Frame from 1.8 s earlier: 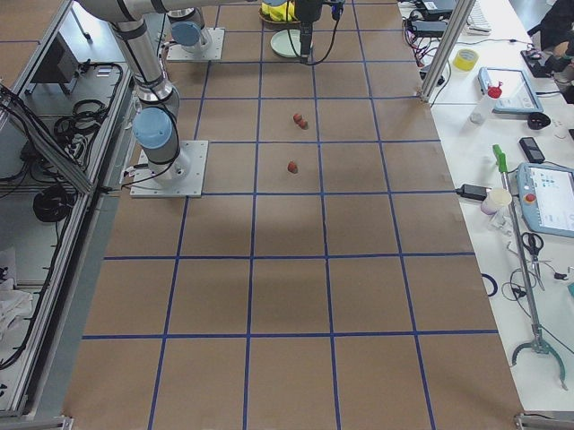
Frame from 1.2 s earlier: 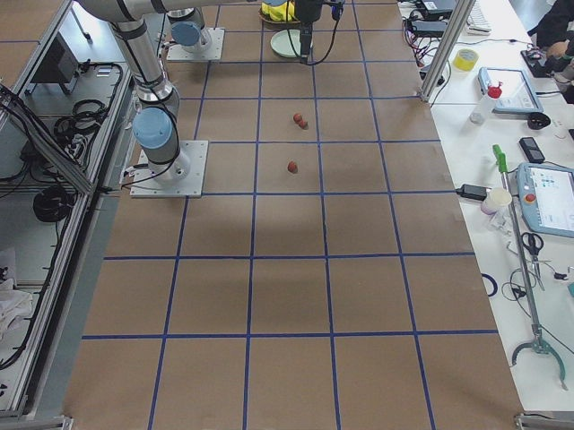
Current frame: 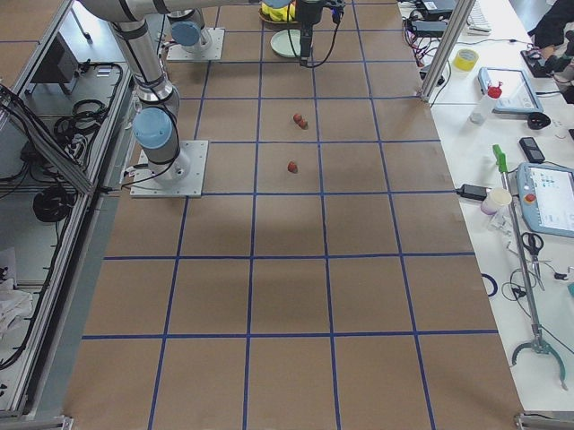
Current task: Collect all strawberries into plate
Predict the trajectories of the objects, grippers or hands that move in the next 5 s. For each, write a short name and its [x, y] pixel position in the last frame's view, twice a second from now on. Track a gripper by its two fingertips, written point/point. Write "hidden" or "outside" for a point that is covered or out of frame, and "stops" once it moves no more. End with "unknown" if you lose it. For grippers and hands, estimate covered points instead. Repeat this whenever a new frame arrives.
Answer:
red strawberry: [298, 117] [298, 117] [298, 117] [298, 117] [298, 117] [298, 117] [298, 117] [298, 117] [298, 117] [298, 116] [300, 104]
robot's right gripper: [304, 49]/[303, 65] [304, 48]/[304, 65] [305, 49]/[305, 66] [307, 56]/[306, 72] [314, 70]/[312, 87] [309, 80]/[303, 94] [299, 99]/[293, 111] [298, 109]/[292, 120] [296, 115]/[292, 123] [298, 115]/[295, 120] [302, 107]/[300, 112]

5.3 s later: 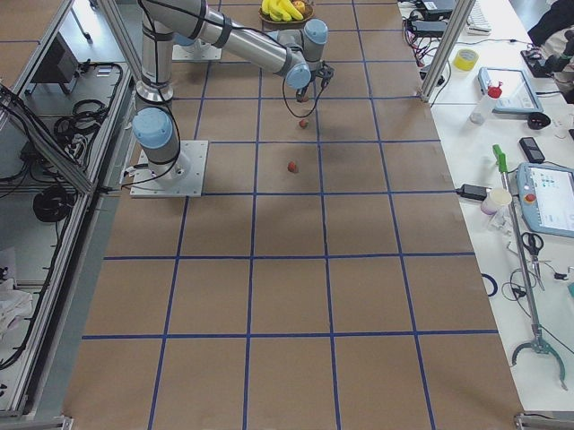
red strawberry: [301, 97] hidden hidden hidden [294, 77] hidden hidden hidden hidden hidden hidden
red strawberry: [303, 124] [303, 124] [303, 124] [303, 124] [303, 124] [303, 124] [303, 124] [303, 118] [302, 109] [301, 100] hidden
robot's right gripper: [302, 96]/[299, 101] [297, 78]/[296, 84] [294, 73]/[293, 79] [293, 73]/[291, 82] [298, 68]/[296, 84] [312, 85]/[312, 100] [306, 110]/[307, 125] [301, 121]/[301, 131] [304, 121]/[303, 126] [302, 103]/[301, 109] [289, 82]/[288, 88]

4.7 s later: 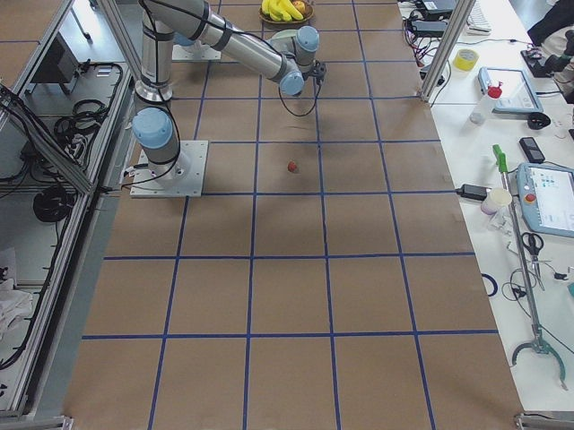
robot's left gripper: outside outside outside outside outside outside outside outside [288, 8]/[290, 19] [292, 33]/[294, 44] [295, 52]/[297, 62]
robot's right gripper: [295, 91]/[295, 97] [288, 80]/[287, 86] [288, 79]/[287, 87] [293, 71]/[291, 89] [300, 68]/[298, 86] [301, 50]/[300, 66] [308, 42]/[308, 59] [307, 53]/[308, 70] [305, 101]/[305, 120] [295, 140]/[296, 158] [291, 152]/[292, 168]

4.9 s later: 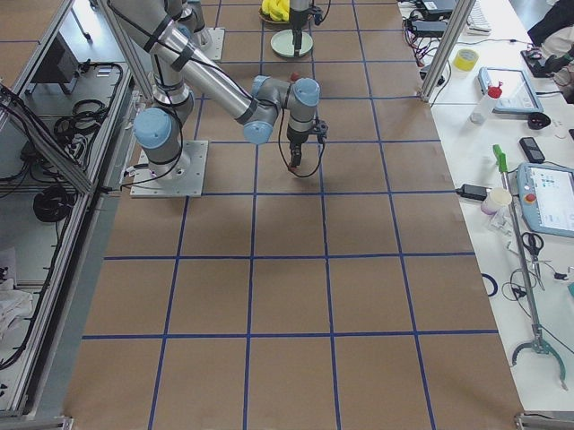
red strawberry: [294, 77] [294, 77] [294, 77] hidden hidden hidden hidden hidden hidden [276, 45] [276, 45]
red strawberry: [292, 167] [292, 167] [293, 166] [295, 159] [297, 148] [298, 105] hidden hidden [291, 81] stops
robot's left gripper: [295, 47]/[297, 57] [295, 60]/[297, 71] [293, 68]/[295, 77] [291, 72]/[293, 80] [294, 72]/[295, 76] [303, 52]/[304, 56] [306, 30]/[308, 34] [300, 28]/[302, 33] [296, 31]/[297, 35] [290, 24]/[294, 35] [298, 23]/[304, 33]
robot's right gripper: [292, 150]/[293, 167] [291, 155]/[292, 171] [290, 159]/[291, 173] [290, 164]/[290, 170] [297, 147]/[297, 153] [299, 104]/[298, 110] [296, 80]/[295, 86] [296, 68]/[294, 74] [293, 74]/[291, 81] [297, 63]/[294, 76] [310, 44]/[307, 57]

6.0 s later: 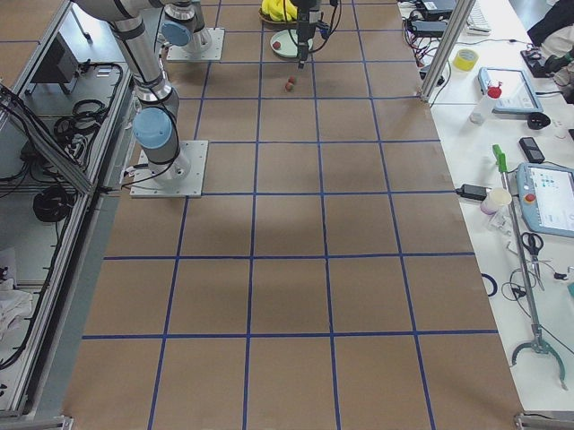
red strawberry: [291, 81] [291, 81] [291, 81] [292, 80] [295, 80] [297, 79] [299, 79] stops
robot's left gripper: [299, 59]/[301, 68] [290, 69]/[291, 77] [288, 74]/[289, 81] [287, 76]/[288, 81] [287, 78]/[288, 81] [293, 76]/[293, 76] [297, 71]/[297, 74] [298, 71]/[302, 80] [296, 76]/[299, 84] [293, 78]/[295, 83] [296, 80]/[296, 80]

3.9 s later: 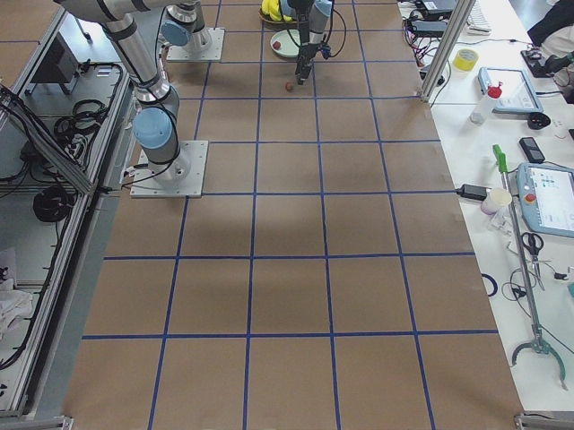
robot's left gripper: [296, 75]/[300, 84] [294, 78]/[296, 83] [295, 79]/[296, 82] [297, 78]/[297, 78] [299, 72]/[303, 79] [299, 70]/[304, 80] [297, 73]/[301, 82] [297, 75]/[300, 82] [299, 78]/[300, 81] [301, 76]/[302, 78] [304, 58]/[305, 61]

